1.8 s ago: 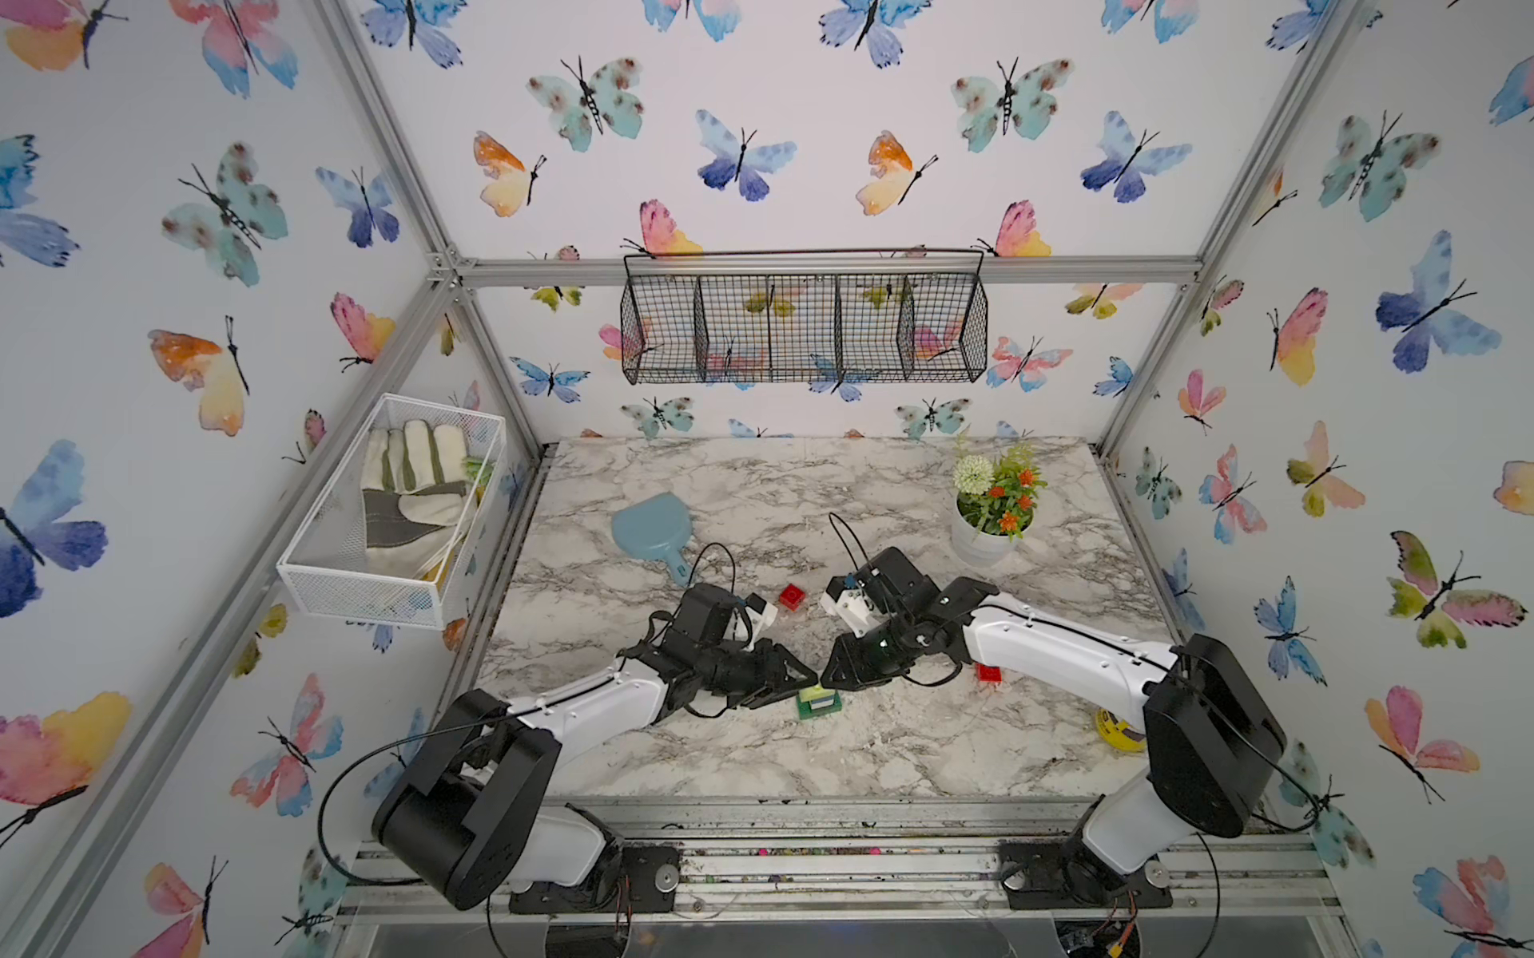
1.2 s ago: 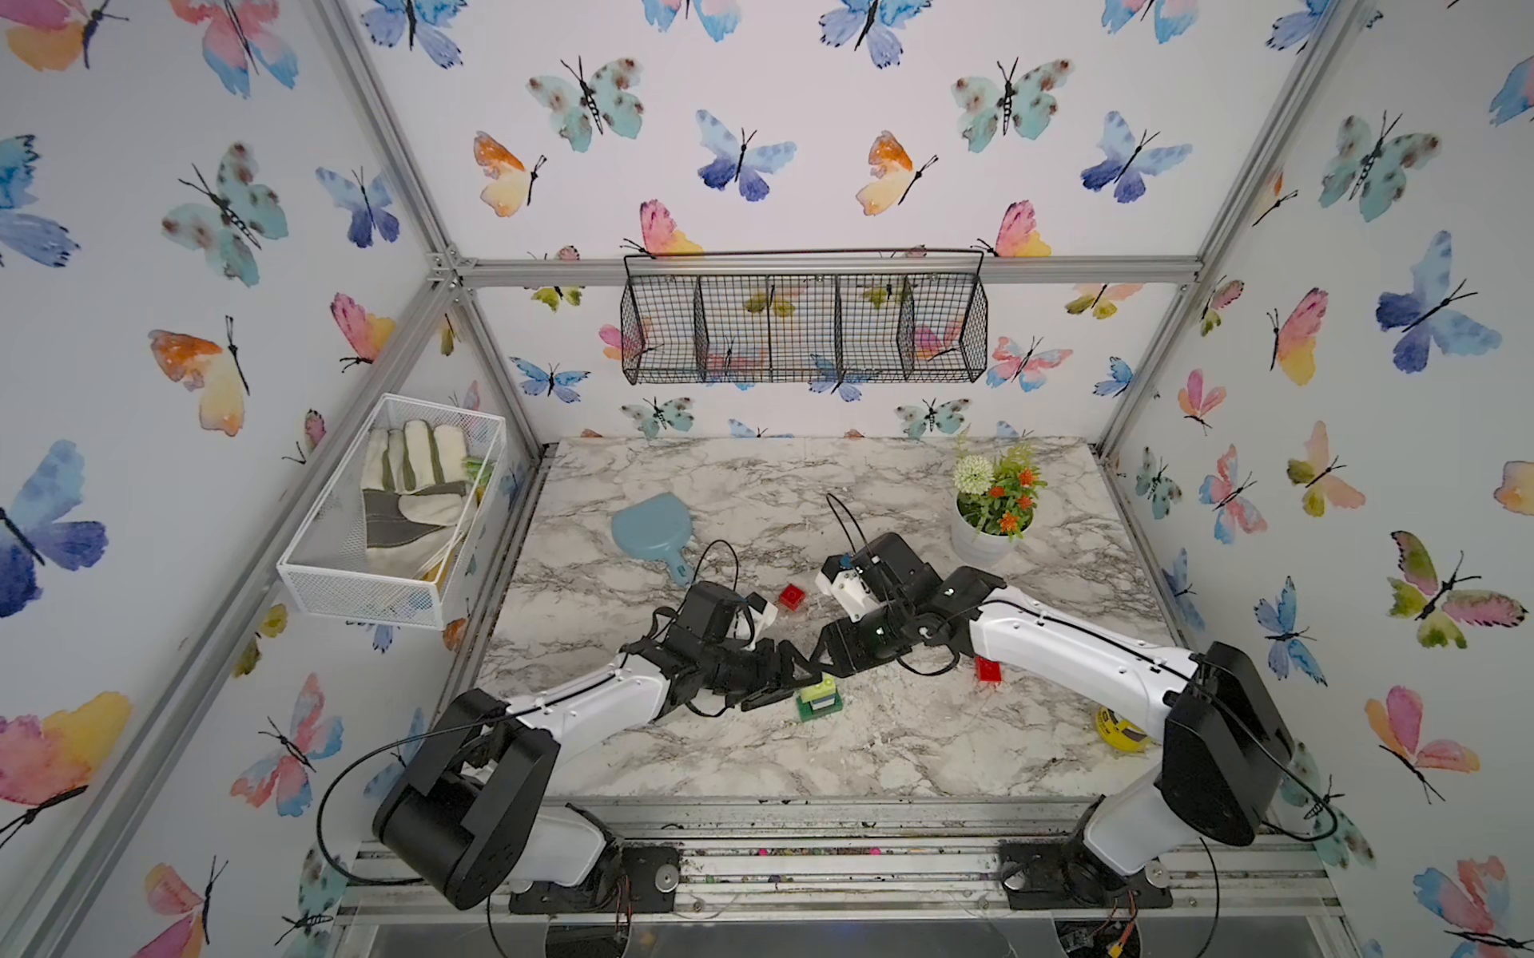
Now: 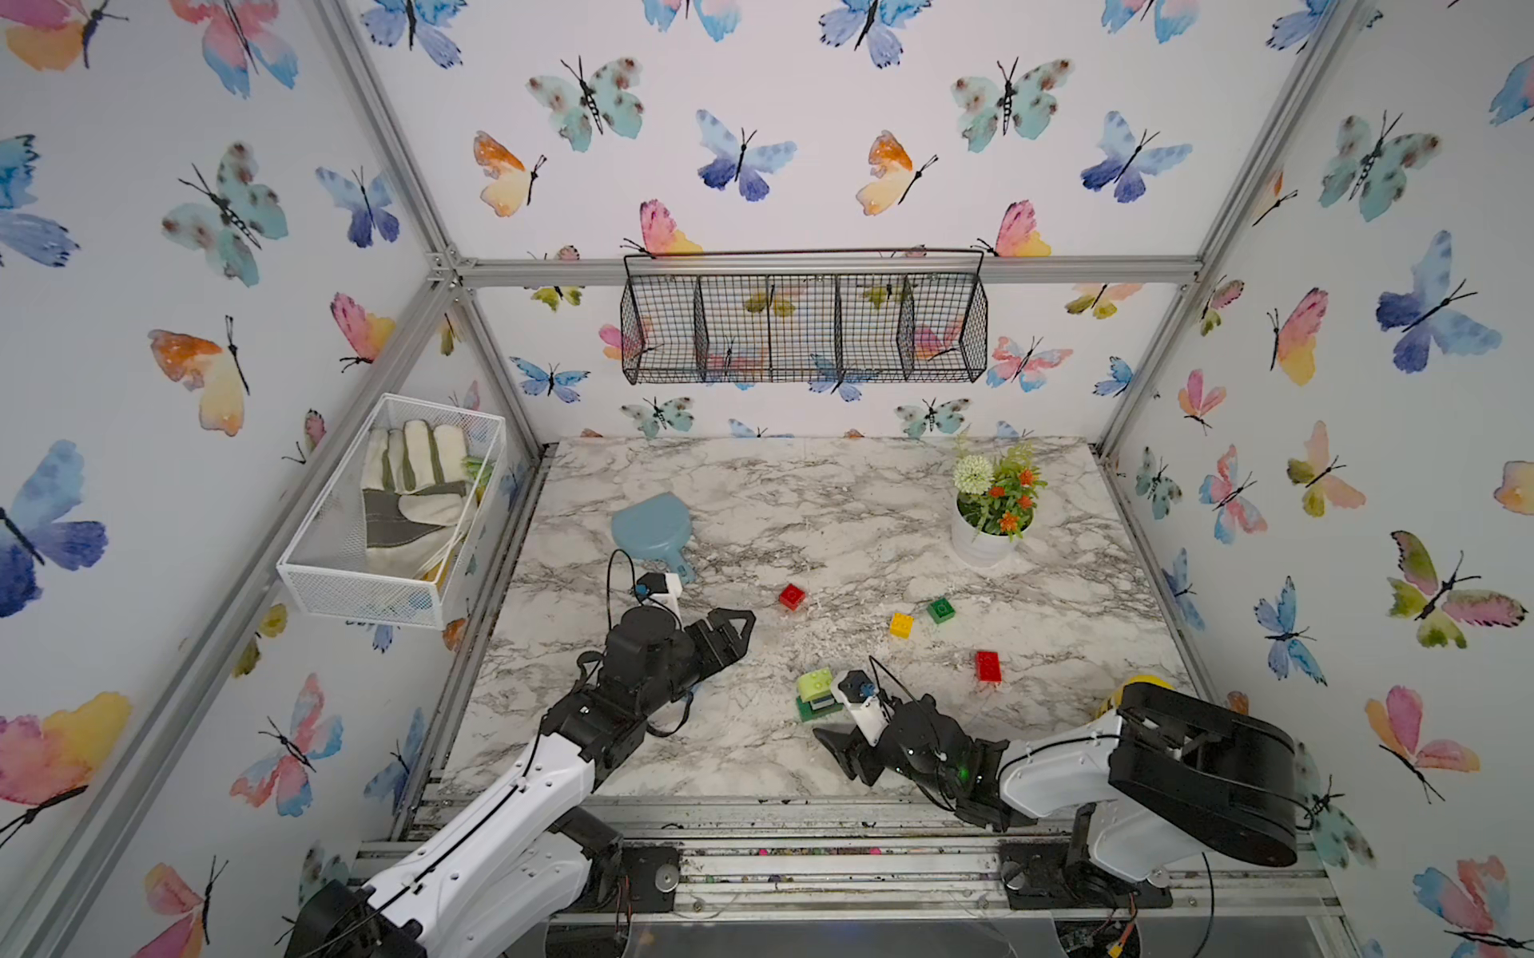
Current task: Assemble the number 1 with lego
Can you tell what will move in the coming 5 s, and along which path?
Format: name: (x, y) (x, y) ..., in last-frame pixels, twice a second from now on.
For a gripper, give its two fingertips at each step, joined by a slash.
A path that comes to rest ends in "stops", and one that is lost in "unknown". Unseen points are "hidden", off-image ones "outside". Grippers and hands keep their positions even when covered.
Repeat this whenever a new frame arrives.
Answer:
multicolor lego tower with green base: (817, 695) (817, 695) (817, 695) (828, 689) (861, 683) (901, 702) stops
long light blue lego brick: hidden (690, 680) (690, 680) (690, 680) (690, 680) (690, 680) (690, 680) (690, 680) (690, 680) (702, 663) (753, 609)
robot's left gripper: (715, 635)/(751, 616) (710, 632)/(745, 613) (709, 631)/(742, 612) (706, 628)/(739, 610) (699, 621)/(733, 603) (696, 628)/(732, 610) (697, 629)/(733, 609) (690, 632)/(734, 619) (673, 673)/(718, 672) (689, 674)/(710, 674) (764, 578)/(775, 574)
robot's right gripper: (819, 728)/(845, 698) (806, 708)/(833, 685) (811, 696)/(832, 680) (817, 681)/(835, 670) (855, 675)/(875, 668) (887, 693)/(907, 688) (881, 704)/(918, 696) (883, 632)/(926, 627) (880, 623)/(922, 618) (880, 610)/(919, 607) (814, 619)/(827, 607)

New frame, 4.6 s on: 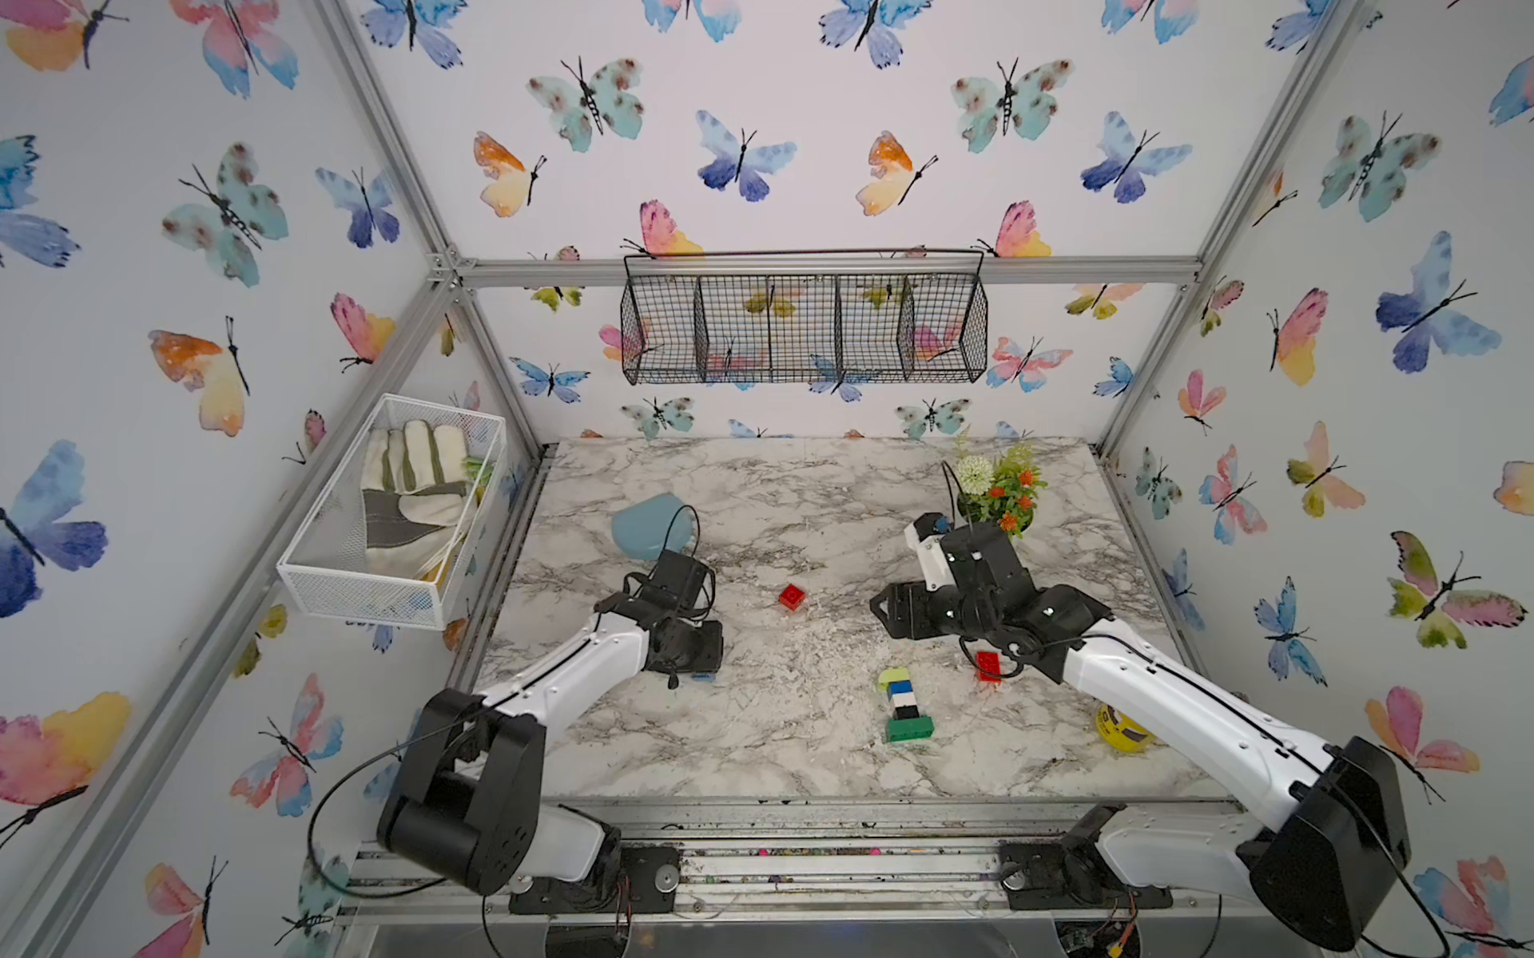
long light blue lego brick: (705, 659) (765, 596) (794, 581) (800, 586) (829, 610) (822, 653) (798, 702) stops
robot's left gripper: (700, 656)/(722, 655) (774, 575)/(783, 571) (803, 576)/(807, 574) (803, 577)/(811, 574) (701, 612)/(734, 581) (654, 679)/(690, 632) (647, 686)/(684, 638) (644, 686)/(682, 639) (645, 684)/(685, 639) stops
robot's right gripper: (870, 602)/(907, 598) (811, 618)/(819, 605) (798, 610)/(797, 601) (796, 610)/(795, 606) (844, 624)/(853, 608) (811, 705)/(811, 684) (810, 711)/(809, 690) (809, 717)/(809, 681) (866, 612)/(891, 594) (886, 626)/(921, 627) (886, 613)/(915, 616)

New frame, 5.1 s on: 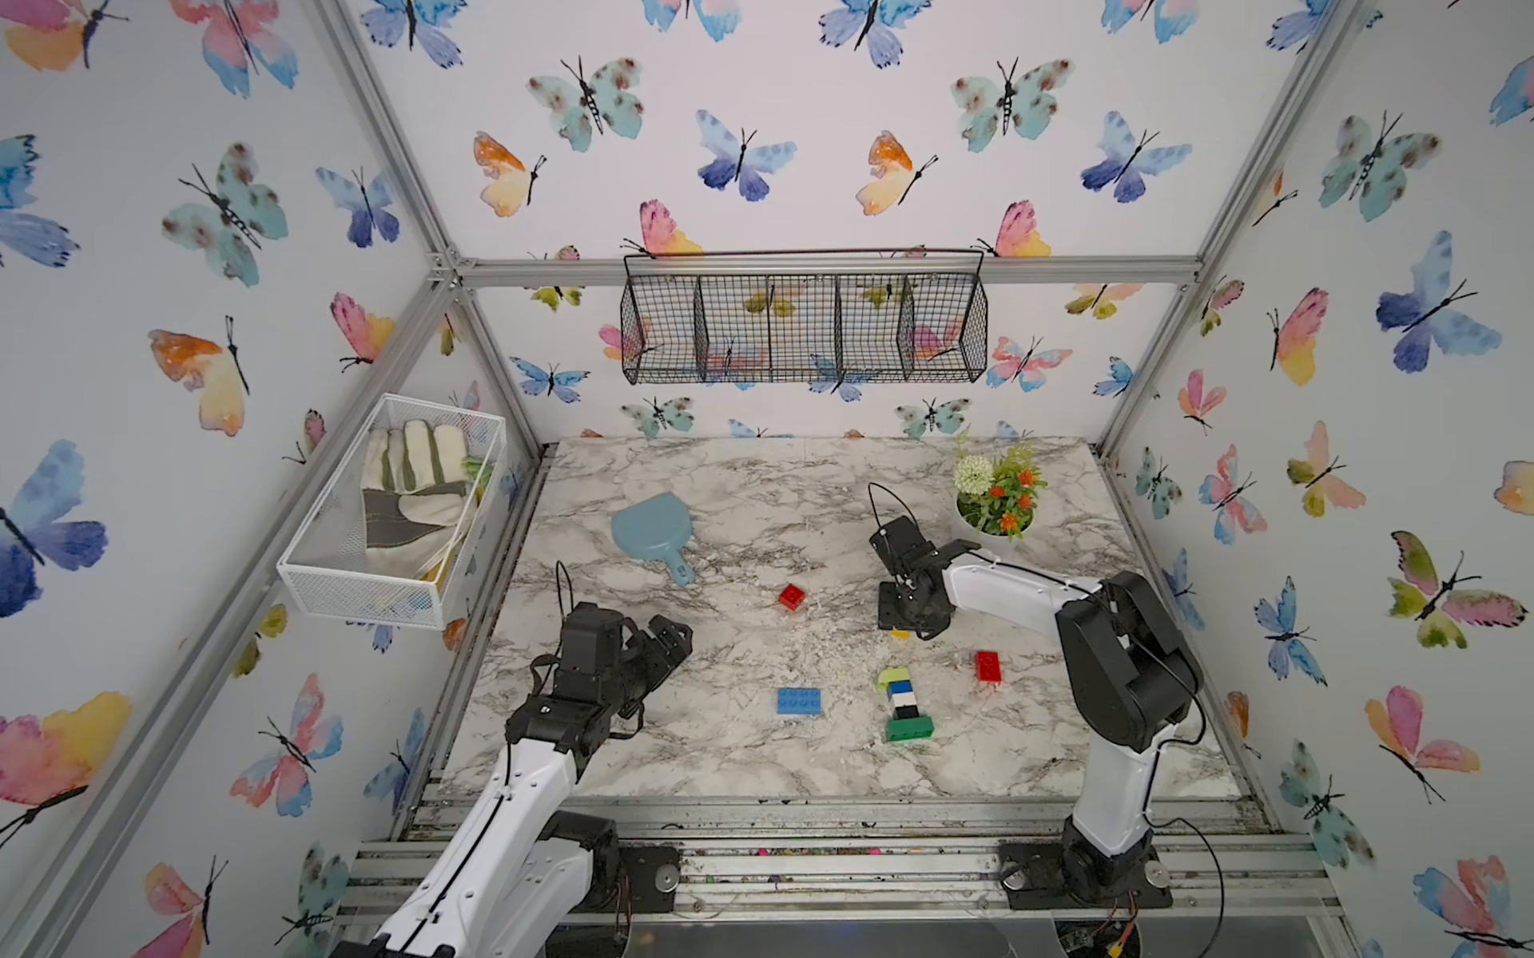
robot's right gripper: (886, 614)/(915, 617) (888, 615)/(911, 618) (890, 616)/(910, 617) (871, 580)/(889, 575) (816, 652)/(822, 632) (798, 692)/(798, 670) (793, 702)/(793, 681) (791, 705)/(790, 685) (790, 705)/(790, 684) (790, 706)/(790, 685) (780, 724)/(782, 668)

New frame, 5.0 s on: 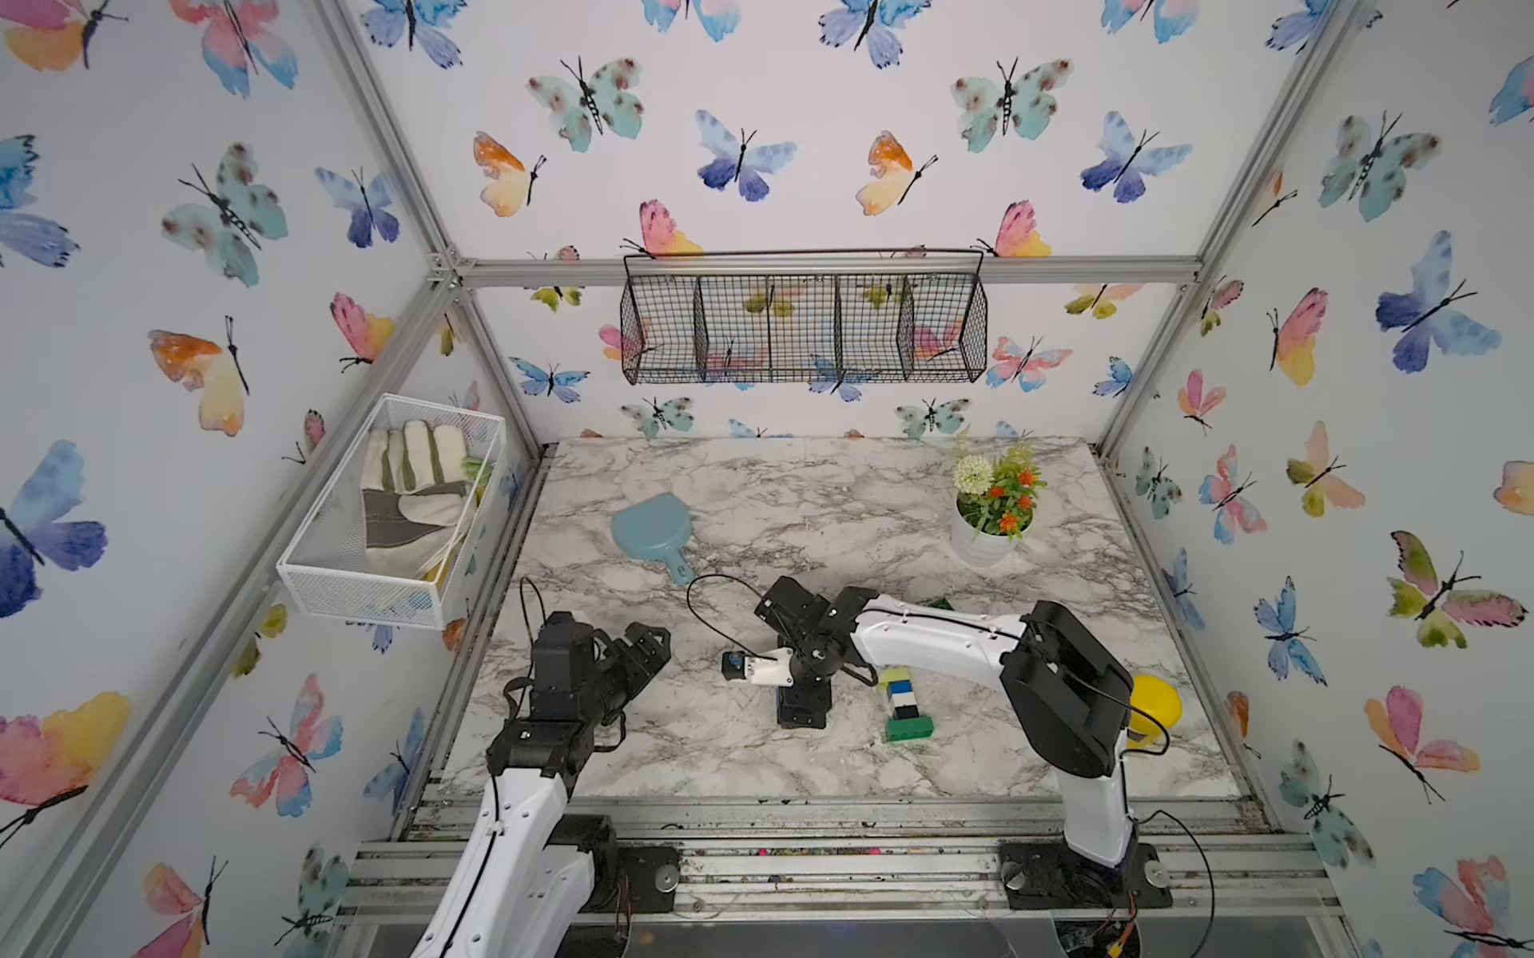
small red lego brick: hidden (791, 596) (791, 596) hidden hidden hidden (780, 546) (784, 554) (788, 562) stops
robot's left gripper: (630, 675)/(667, 633) (642, 662)/(679, 626) (736, 610)/(786, 605) (772, 583)/(811, 598) (780, 591)/(805, 603) (789, 589)/(806, 596) (778, 543)/(792, 540) (785, 566)/(790, 559) (791, 555)/(793, 548) stops
robot's right gripper: (780, 724)/(782, 668) (797, 643)/(826, 596) (884, 558)/(920, 552) (915, 558)/(952, 557) (914, 559)/(952, 559) (912, 564)/(949, 562) (862, 558)/(895, 531) (832, 605)/(841, 547) (796, 598)/(801, 545) (787, 584)/(792, 540) (786, 573)/(789, 547)

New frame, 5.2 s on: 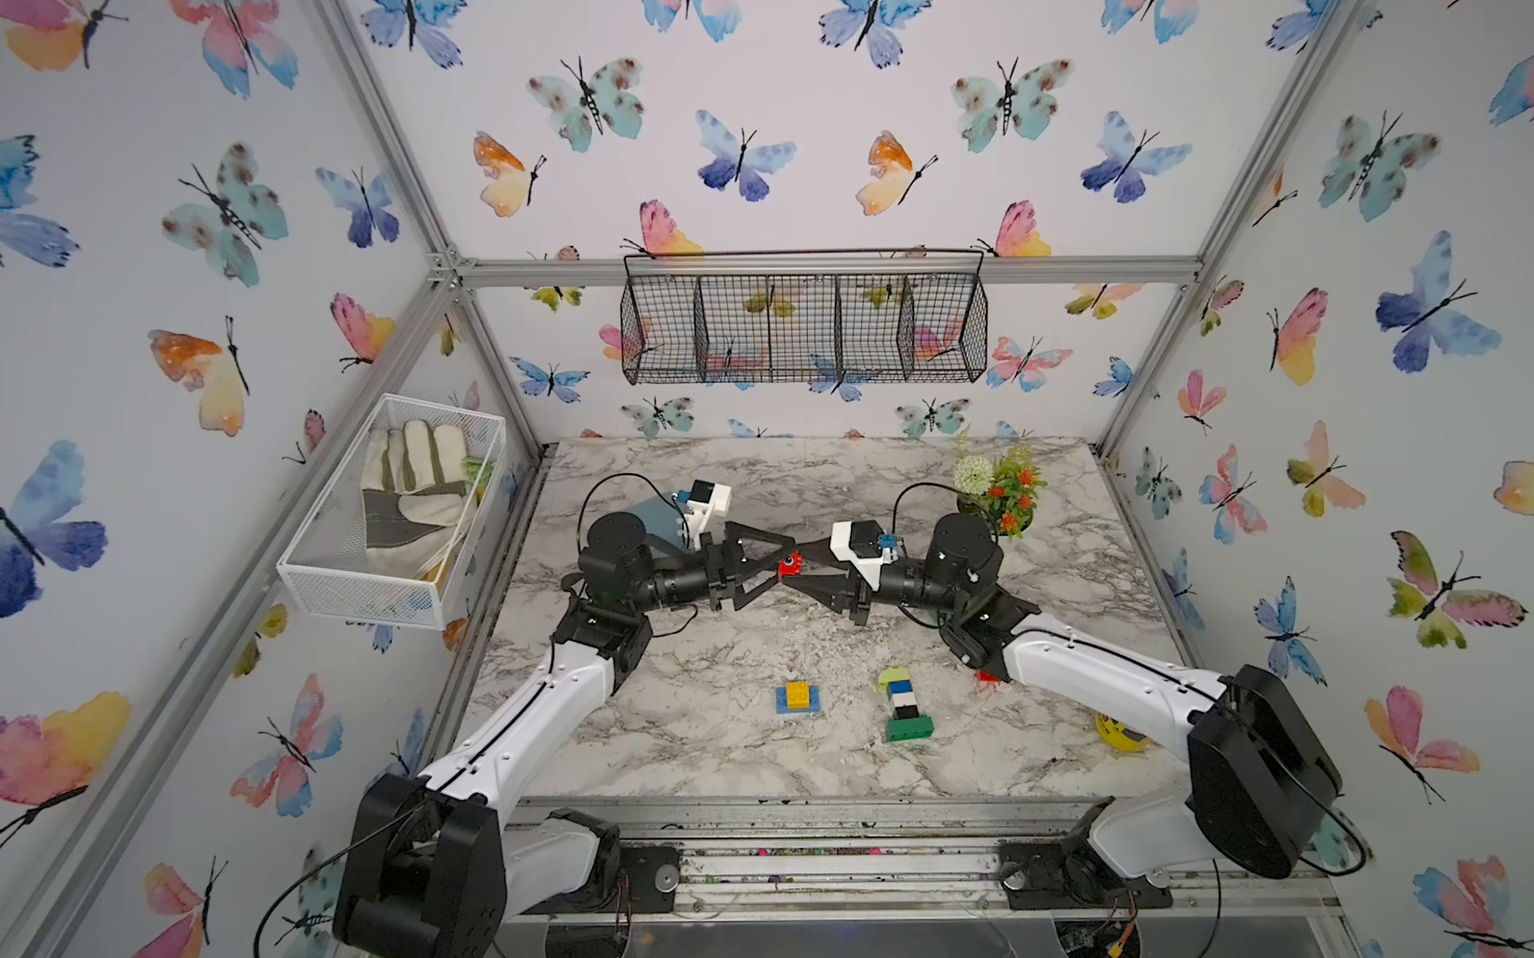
small red lego brick: (791, 565) (812, 609) (796, 663) hidden hidden hidden hidden hidden hidden (796, 687) (796, 687)
robot's left gripper: (783, 565)/(790, 541) (668, 611)/(695, 572) (638, 644)/(672, 601) (631, 650)/(668, 609) (630, 652)/(668, 610) (630, 652)/(668, 610) (630, 651)/(667, 610) (628, 651)/(666, 610) (628, 651)/(665, 609) (625, 641)/(663, 600) (634, 631)/(670, 594)
robot's right gripper: (790, 579)/(795, 555) (808, 609)/(814, 588) (789, 686)/(789, 664) (792, 695)/(790, 673) (793, 696)/(791, 675) (791, 700)/(788, 679) (791, 700)/(789, 679) (791, 701)/(790, 680) (787, 702)/(787, 677) (771, 687)/(778, 644) (900, 586)/(937, 571)

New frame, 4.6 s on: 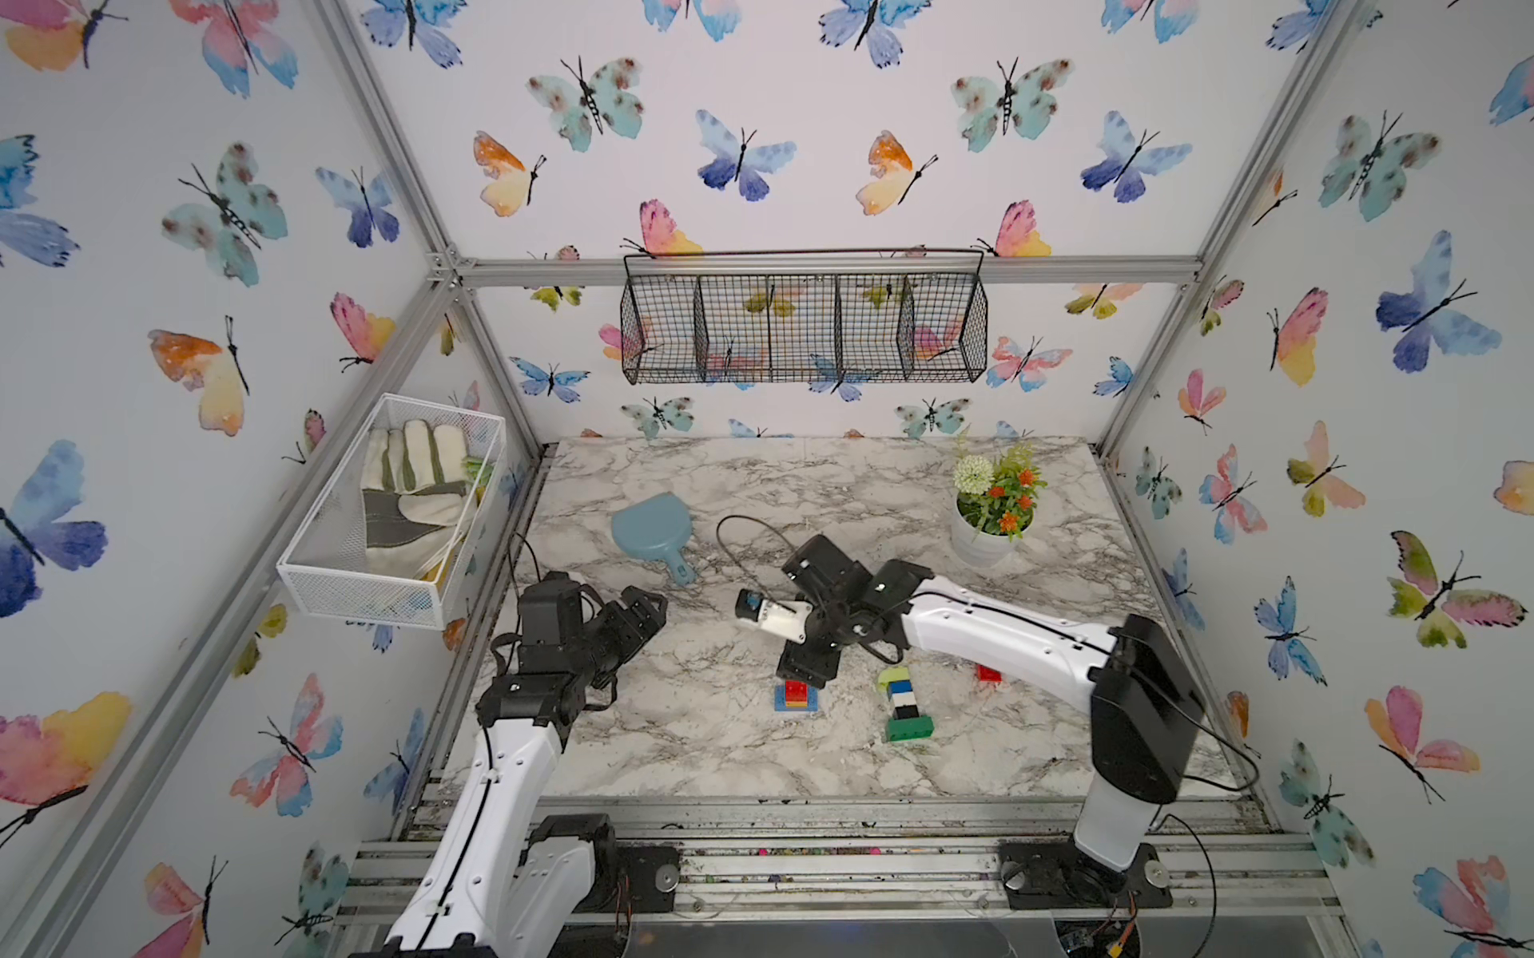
small green lego brick: hidden (940, 608) hidden hidden hidden (890, 539) (877, 520) (880, 522) (885, 525) (851, 568) hidden
robot's left gripper: (625, 641)/(664, 600) (635, 631)/(671, 594) (640, 629)/(676, 594) (644, 627)/(680, 594) (655, 588)/(692, 569) (753, 542)/(796, 595) (832, 490)/(868, 561) (878, 502)/(895, 549) (884, 504)/(895, 535) (844, 553)/(856, 579) (809, 636)/(817, 658)
robot's right gripper: (779, 667)/(792, 625) (903, 595)/(941, 579) (924, 610)/(957, 594) (921, 614)/(938, 607) (908, 612)/(924, 605) (868, 523)/(875, 517) (876, 525)/(871, 522) (881, 530)/(874, 527) (882, 531)/(875, 529) (922, 479)/(942, 482) (960, 531)/(993, 537)

